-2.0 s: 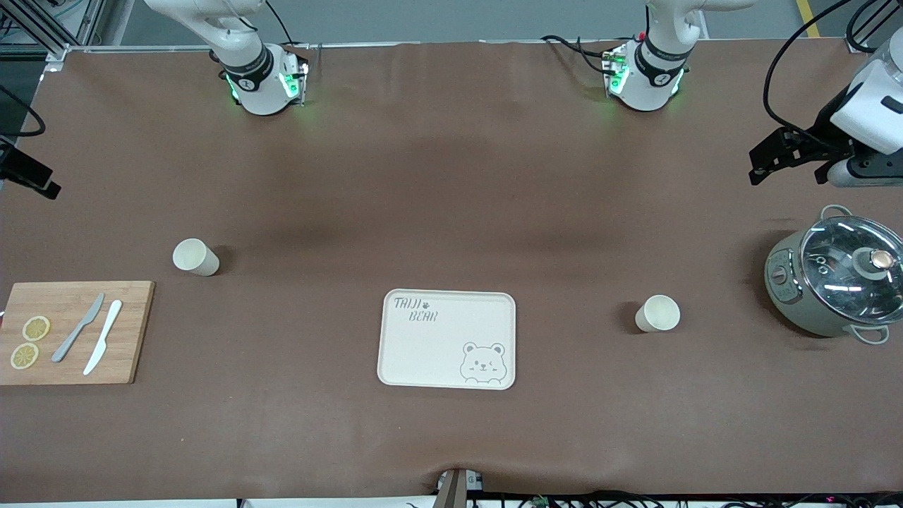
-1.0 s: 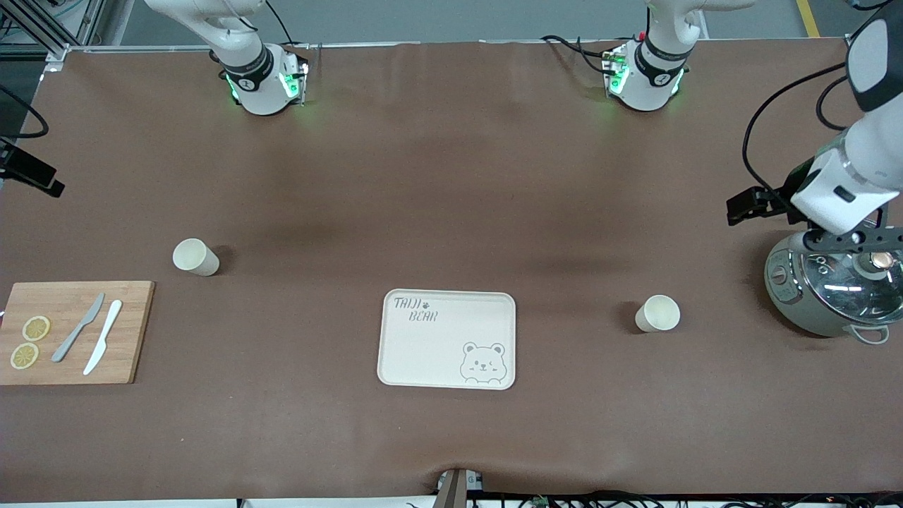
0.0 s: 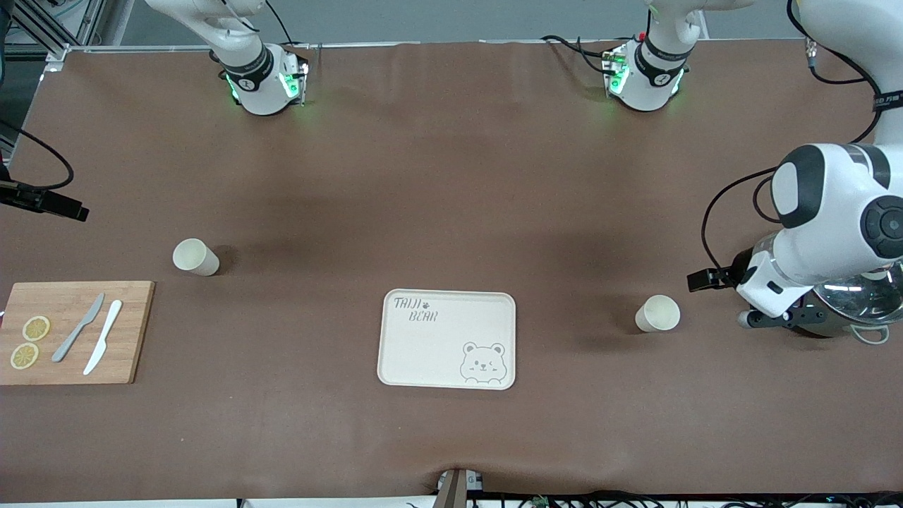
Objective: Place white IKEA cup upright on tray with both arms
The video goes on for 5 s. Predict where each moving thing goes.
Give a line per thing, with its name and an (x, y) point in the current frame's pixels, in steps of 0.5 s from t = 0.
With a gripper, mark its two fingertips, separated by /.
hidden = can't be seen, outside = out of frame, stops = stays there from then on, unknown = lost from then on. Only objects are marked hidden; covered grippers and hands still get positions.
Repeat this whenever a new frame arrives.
white cup: (196, 257) (196, 257) (196, 257) (196, 257) (196, 257) (196, 257) (196, 257) (199, 257) (217, 260) (235, 263) (280, 270)
white cup: (657, 315) (657, 315) (657, 315) (655, 315) (653, 316) (646, 316) (602, 313) (561, 311) (533, 314) (506, 318) (497, 317)
robot's left gripper: (692, 287)/(735, 284) (667, 305)/(700, 303) (670, 311)/(698, 308) (670, 311)/(695, 309) (665, 311)/(676, 310) (664, 318)/(665, 318) (644, 323)/(645, 323) (567, 305)/(568, 304) (513, 309)/(514, 309) (507, 311)/(509, 310) (506, 330)/(534, 321)
robot's right gripper: (30, 202)/(84, 215) (60, 224)/(107, 237) (96, 239)/(138, 249) (128, 245)/(166, 253) (150, 248)/(177, 254) (163, 249)/(185, 254) (164, 248)/(177, 251) (179, 251)/(179, 252) (199, 251)/(199, 251) (207, 252)/(208, 253) (265, 258)/(265, 258)

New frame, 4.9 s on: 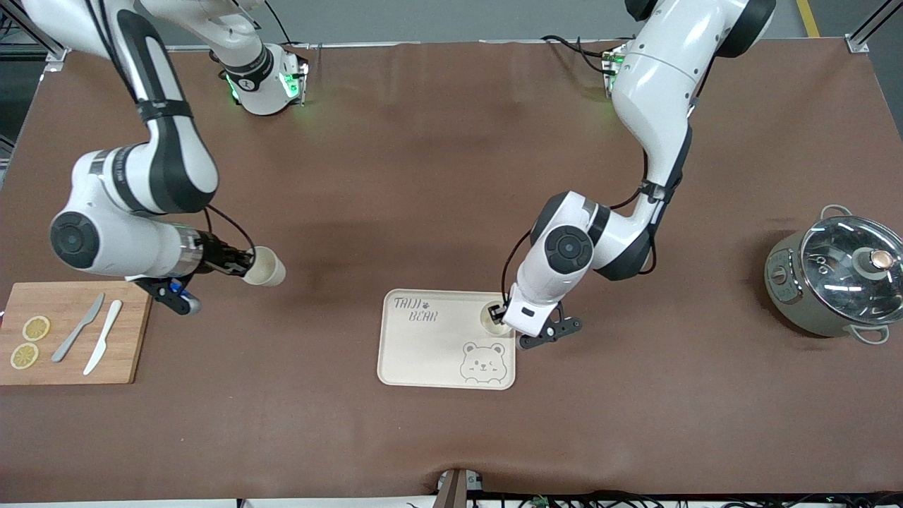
white cup: (264, 267) (322, 278) (364, 304) (390, 317) (397, 317) stops
robot's left gripper: (501, 321)/(520, 314) (566, 334)/(608, 324) (661, 300)/(712, 296) (724, 258)/(778, 253) (716, 250)/(770, 247) (719, 250)/(774, 247) (745, 231)/(805, 228) (745, 207)/(805, 204) (742, 205)/(805, 202) (749, 194)/(813, 191) (748, 187)/(811, 184)
robot's right gripper: (249, 257)/(250, 257) (309, 266)/(310, 267) (356, 295)/(356, 295) (381, 306)/(382, 307) (391, 303)/(392, 304) (384, 294)/(400, 309) (344, 269)/(376, 299) (254, 237)/(290, 271) (140, 200)/(185, 230) (42, 168)/(91, 189) (39, 156)/(93, 167)

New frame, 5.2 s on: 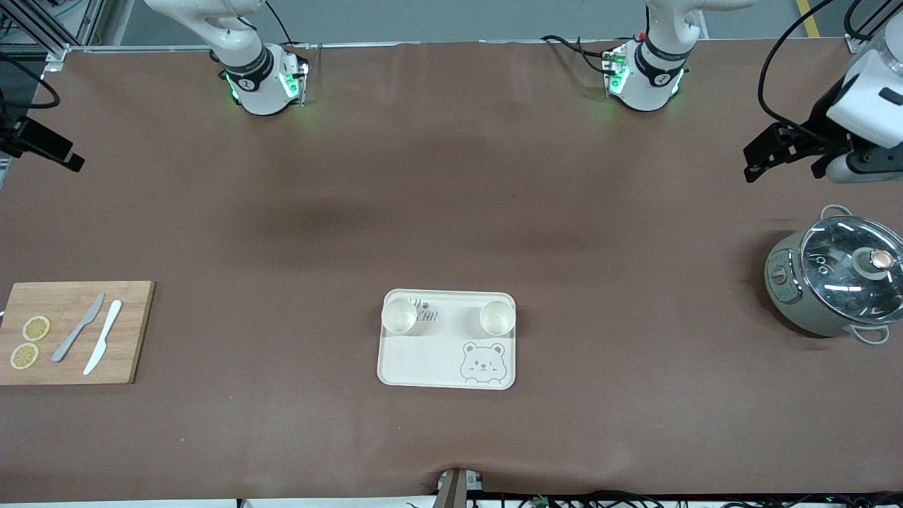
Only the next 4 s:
robot's right gripper: (26, 153)/(81, 166) (14, 154)/(72, 164) (0, 155)/(61, 167) (14, 162)/(76, 171) (18, 164)/(81, 172) (20, 162)/(83, 171) (23, 158)/(85, 167) (27, 152)/(89, 161) (29, 149)/(91, 158)

